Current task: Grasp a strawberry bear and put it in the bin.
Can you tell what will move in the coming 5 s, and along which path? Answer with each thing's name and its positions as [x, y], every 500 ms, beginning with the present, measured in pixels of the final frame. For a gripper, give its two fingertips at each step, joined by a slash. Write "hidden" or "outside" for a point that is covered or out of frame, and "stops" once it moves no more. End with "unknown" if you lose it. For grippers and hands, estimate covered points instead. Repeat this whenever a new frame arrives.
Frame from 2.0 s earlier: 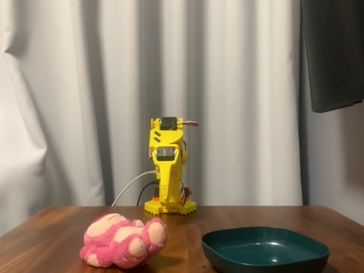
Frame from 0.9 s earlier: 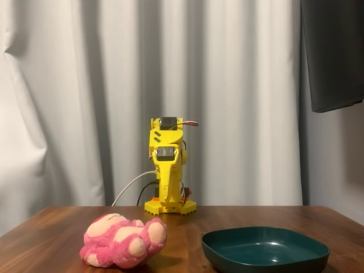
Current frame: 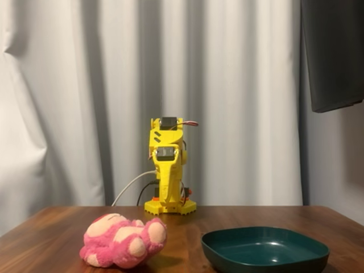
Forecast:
yellow gripper: [163, 203]/[164, 205] [163, 203]/[164, 205] [163, 203]/[164, 205] [163, 203]/[164, 205] [164, 203]/[165, 205] [170, 203]/[170, 205] [151, 184]/[154, 187] [122, 185]/[136, 187] [116, 196]/[136, 198] [117, 210]/[142, 212] [111, 227]/[142, 227]

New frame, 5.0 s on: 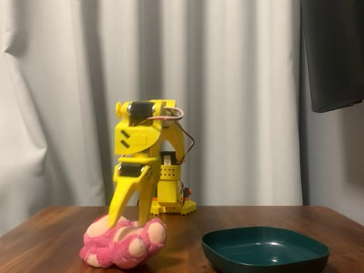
pink plush bear: [122, 242] [118, 244] [118, 244] [129, 240] [141, 219] [185, 164] [236, 136] [231, 150] [251, 149] [257, 183] [262, 242]
yellow gripper: [111, 227]/[142, 227] [99, 234]/[134, 230] [107, 241]/[140, 233] [117, 252]/[133, 244] [131, 231]/[140, 226] [181, 174]/[182, 177] [238, 142]/[231, 151] [233, 156]/[227, 163] [255, 156]/[247, 163] [257, 145]/[250, 165] [257, 146]/[250, 165]

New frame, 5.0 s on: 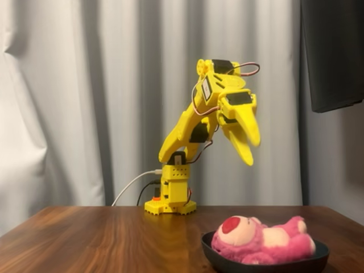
yellow gripper: [257, 146]/[250, 165] [181, 64]/[180, 69] [167, 134]/[168, 138] [171, 195]/[171, 198] [170, 202]/[170, 205] stops

